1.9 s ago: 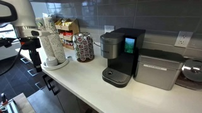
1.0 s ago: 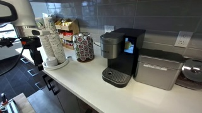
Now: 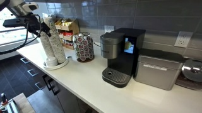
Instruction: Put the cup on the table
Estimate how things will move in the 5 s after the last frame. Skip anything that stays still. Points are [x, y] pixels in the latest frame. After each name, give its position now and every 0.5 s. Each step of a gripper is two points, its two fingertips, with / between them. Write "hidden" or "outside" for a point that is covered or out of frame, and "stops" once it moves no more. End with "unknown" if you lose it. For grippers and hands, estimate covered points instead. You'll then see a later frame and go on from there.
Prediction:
patterned paper cup: [50, 24] [50, 24] [50, 24] [50, 24] [50, 24] [50, 24] [50, 24] [50, 24] [50, 24] [50, 23] [49, 18]
gripper: [51, 36]/[41, 37] [51, 34]/[41, 35] [50, 27]/[40, 28] [47, 22]/[37, 22] [48, 18]/[37, 18] [50, 18]/[40, 18] [52, 20]/[42, 20] [53, 20]/[43, 20] [53, 20]/[45, 20] [52, 20]/[45, 19] [50, 13]/[43, 13]

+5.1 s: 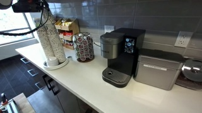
patterned paper cup: [49, 16] [47, 6] [49, 3] [56, 14] [55, 31] [56, 31] [57, 43] [61, 59] [65, 66] [68, 68] [68, 69]
gripper: [49, 10]/[41, 10] outside outside [57, 7]/[50, 10] [58, 24]/[51, 27] [59, 25]/[52, 27] [61, 36]/[54, 39] [65, 53]/[57, 56] [69, 59]/[62, 61] [72, 62]/[65, 64] [72, 64]/[66, 66]

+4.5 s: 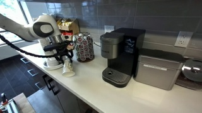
patterned paper cup: [68, 68] [68, 69] [69, 70] [69, 71] [69, 72] [66, 73] [62, 73] [55, 73] [51, 73] [52, 73] [53, 75]

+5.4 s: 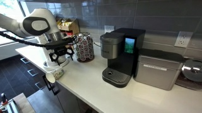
patterned paper cup: [55, 75] [55, 75] [53, 75] [53, 75] [53, 75] [53, 75] [53, 75] [54, 75] [56, 72] [57, 70] [58, 69]
gripper: [72, 60]/[60, 65] [68, 63]/[56, 69] [67, 64]/[55, 69] [63, 66]/[50, 71] [61, 65]/[48, 69] [60, 66]/[47, 71] [58, 69]/[45, 73] [59, 69]/[47, 73] [62, 68]/[51, 72] [65, 66]/[55, 70] [66, 63]/[56, 68]

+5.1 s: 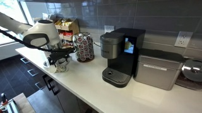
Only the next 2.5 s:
patterned paper cup: [58, 68] [60, 66] [63, 65] stops
gripper: [67, 62]/[56, 67] [71, 58]/[61, 63] [75, 56]/[65, 61] [75, 51]/[65, 55] [68, 46]/[58, 48] [61, 38]/[51, 39]

